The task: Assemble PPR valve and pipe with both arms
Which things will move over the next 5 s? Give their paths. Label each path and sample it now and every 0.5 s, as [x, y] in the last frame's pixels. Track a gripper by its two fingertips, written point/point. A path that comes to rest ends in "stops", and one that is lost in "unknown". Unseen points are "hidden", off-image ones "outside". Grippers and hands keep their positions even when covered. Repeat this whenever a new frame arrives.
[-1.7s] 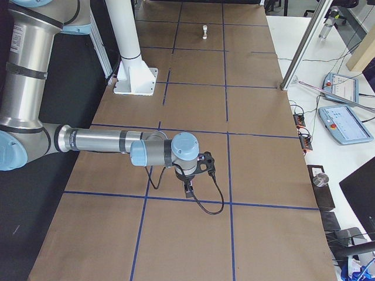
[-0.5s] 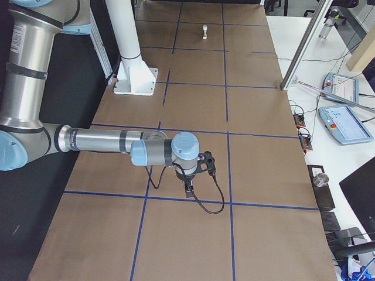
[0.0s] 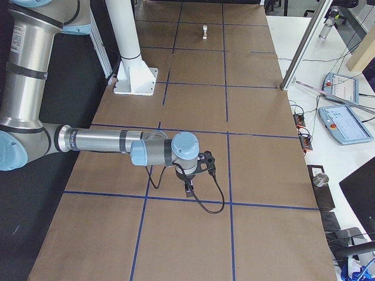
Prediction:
white PPR valve: [204, 32] [204, 32] [204, 32] [204, 32] [204, 32] [204, 32] [204, 32] [204, 32] [204, 32] [204, 39] [204, 50]
robot's left gripper: outside/[206, 3] outside/[206, 3] [210, 7]/[207, 11] [208, 17]/[206, 22] [205, 24]/[204, 29] [203, 26]/[202, 31] [203, 27]/[202, 32] [204, 28]/[203, 32] [204, 28]/[203, 31] [205, 29]/[205, 31] [210, 39]/[210, 40]

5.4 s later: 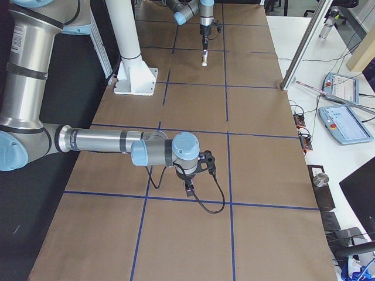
white PPR valve: [204, 59] [202, 74] [202, 79] stops
robot's left gripper: [204, 55]/[204, 57] [202, 71]/[202, 74] [200, 75]/[200, 78] [200, 75]/[200, 78] [200, 73]/[200, 79] [200, 70]/[200, 77] [203, 60]/[203, 66] [203, 55]/[203, 61] stops
robot's right gripper: [184, 171]/[189, 191] [185, 170]/[189, 189] [185, 170]/[189, 189] [185, 170]/[189, 189] [185, 170]/[189, 189] [186, 167]/[191, 186] [195, 152]/[198, 169] [203, 145]/[204, 161] [201, 149]/[202, 164] [200, 152]/[200, 164] [199, 154]/[199, 161]

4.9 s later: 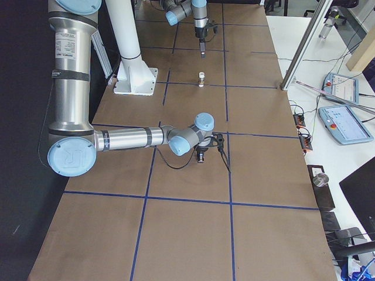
small metal pipe fitting: [200, 157] [202, 147] [203, 136] [203, 105] [203, 75] [202, 73] [202, 72] [202, 71] [202, 72] [202, 72] hidden
robot's left gripper: [202, 54]/[203, 59] [202, 53]/[202, 59] [202, 51]/[202, 57] [200, 47]/[200, 53] stops
robot's right gripper: [199, 154]/[199, 162] [198, 154]/[199, 161] [200, 144]/[200, 149] [206, 100]/[205, 104] [203, 68]/[201, 71] [204, 65]/[201, 69] [203, 69]/[201, 72] [203, 70]/[201, 73] [203, 71]/[200, 74] [203, 68]/[199, 75] [206, 60]/[200, 71]

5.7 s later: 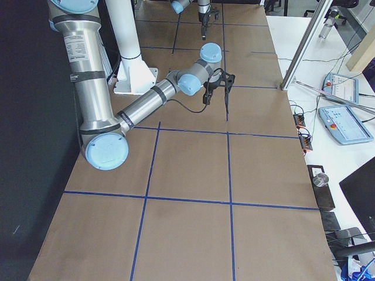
robot's left gripper: [205, 35]/[204, 41] [214, 15]/[210, 21] outside/[214, 4] outside outside stops
robot's right gripper: [214, 89]/[208, 103] [207, 138]/[206, 156] [195, 172]/[197, 192] [192, 172]/[195, 193] [192, 169]/[196, 189] [192, 165]/[197, 184] [194, 165]/[199, 185] [199, 164]/[204, 183] [204, 161]/[209, 180] [205, 161]/[210, 180] [204, 164]/[210, 182]

